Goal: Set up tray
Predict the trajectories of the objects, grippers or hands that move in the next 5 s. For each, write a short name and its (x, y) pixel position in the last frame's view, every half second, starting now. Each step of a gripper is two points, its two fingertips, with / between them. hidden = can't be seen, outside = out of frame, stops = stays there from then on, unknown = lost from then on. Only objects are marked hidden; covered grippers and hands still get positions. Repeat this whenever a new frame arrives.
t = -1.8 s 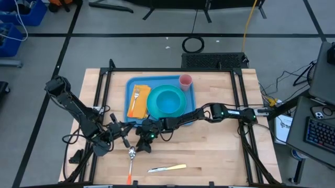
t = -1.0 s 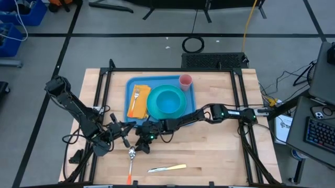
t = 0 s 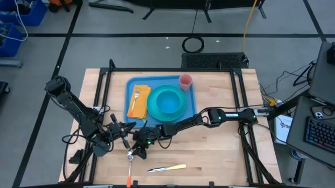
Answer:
spoon with orange handle: (130, 168) (129, 170) (129, 170) (129, 170) (129, 170) (129, 170) (129, 170) (129, 170) (129, 169) (132, 160) (134, 148)
robot's left gripper: (136, 122)/(137, 123) (137, 125)/(137, 125) (137, 125)/(137, 126) (137, 125)/(138, 126) (137, 125)/(138, 126) (137, 125)/(138, 126) (137, 125)/(138, 126) (137, 125)/(137, 126) (137, 126)/(137, 127) (132, 128)/(132, 129) (132, 129)/(132, 130)
robot's right gripper: (132, 155)/(133, 149) (133, 155)/(133, 150) (134, 158)/(135, 152) (133, 158)/(133, 153) (131, 157)/(131, 151) (131, 155)/(131, 150) (131, 154)/(131, 151) (130, 151)/(130, 151) (131, 150)/(131, 150) (135, 142)/(135, 142) (139, 112)/(139, 112)

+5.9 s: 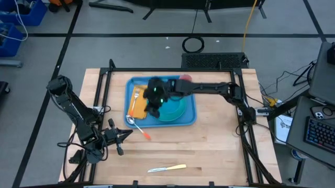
robot's right gripper: (145, 111)/(145, 111) (154, 132)/(154, 127) (152, 135)/(153, 130) (149, 129)/(149, 124) (147, 129)/(147, 122) (146, 136)/(146, 128) (151, 136)/(148, 129) (150, 135)/(149, 130) (150, 134)/(149, 132) (150, 133)/(150, 133) (150, 130)/(150, 130)

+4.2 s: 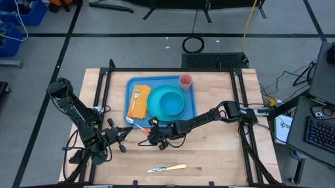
spoon with orange handle: (138, 126) (138, 124) (139, 124) (139, 122) (143, 112) (145, 104) (145, 104) (144, 104) (143, 100) (142, 101) (137, 104)
robot's left gripper: (133, 127)/(133, 128) (133, 127)/(133, 128) (137, 127)/(138, 128) (140, 129)/(140, 130) (132, 130)/(133, 131) (135, 127)/(135, 128) (140, 121)/(141, 122) (141, 118)/(145, 122) (139, 113)/(141, 115) (136, 113)/(138, 114) (132, 114)/(133, 114)
robot's right gripper: (150, 134)/(149, 132) (150, 130)/(150, 130) (151, 130)/(151, 130) (152, 129)/(152, 129) (156, 121)/(156, 121) (158, 114)/(158, 114) (158, 114)/(158, 114) (158, 114)/(158, 114) (157, 111)/(157, 111) (156, 111)/(156, 111) (153, 113)/(153, 113)

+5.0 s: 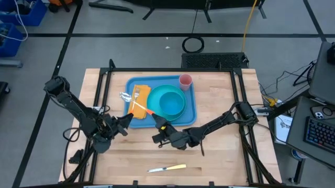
spoon with orange handle: (137, 104) (137, 105) (135, 108) (133, 113) (132, 113) (130, 111) (128, 109) (133, 114) (145, 127) (152, 130) (157, 130)
robot's left gripper: (132, 114)/(133, 114) (133, 114)/(134, 115) (135, 114)/(136, 114) (135, 113)/(136, 114) (136, 113)/(137, 114) (139, 114)/(139, 114) (132, 107)/(132, 107) (138, 115)/(138, 115) (148, 130)/(148, 130) (154, 131)/(154, 131) (160, 131)/(160, 131)
robot's right gripper: (153, 113)/(153, 113) (152, 113)/(152, 113) (151, 118)/(151, 118) (151, 119)/(151, 119) (150, 123)/(150, 123) (151, 125)/(151, 125) (158, 122)/(158, 120) (168, 122)/(168, 119) (167, 124)/(166, 119) (164, 123)/(161, 115) (163, 121)/(161, 113)

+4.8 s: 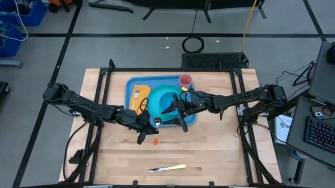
spoon with orange handle: (157, 131) (158, 129) (159, 128) (159, 128) (158, 127) (157, 126) (157, 124) (156, 123) (155, 122) (150, 119) (142, 107)
robot's left gripper: (159, 132)/(158, 132) (160, 130)/(160, 130) (161, 129)/(161, 129) (161, 129)/(161, 129) (160, 128)/(160, 129) (160, 127)/(160, 128) (160, 123)/(161, 124) (159, 122)/(159, 124) (158, 124)/(158, 125) (153, 121)/(153, 121) (144, 111)/(144, 111)
robot's right gripper: (163, 122)/(161, 114) (163, 121)/(161, 113) (160, 118)/(159, 111) (159, 115)/(159, 115) (159, 115)/(159, 115) (158, 115)/(158, 115) (157, 113)/(157, 113) (157, 112)/(157, 112) (158, 112)/(158, 112) (160, 116)/(160, 110) (163, 118)/(164, 111)

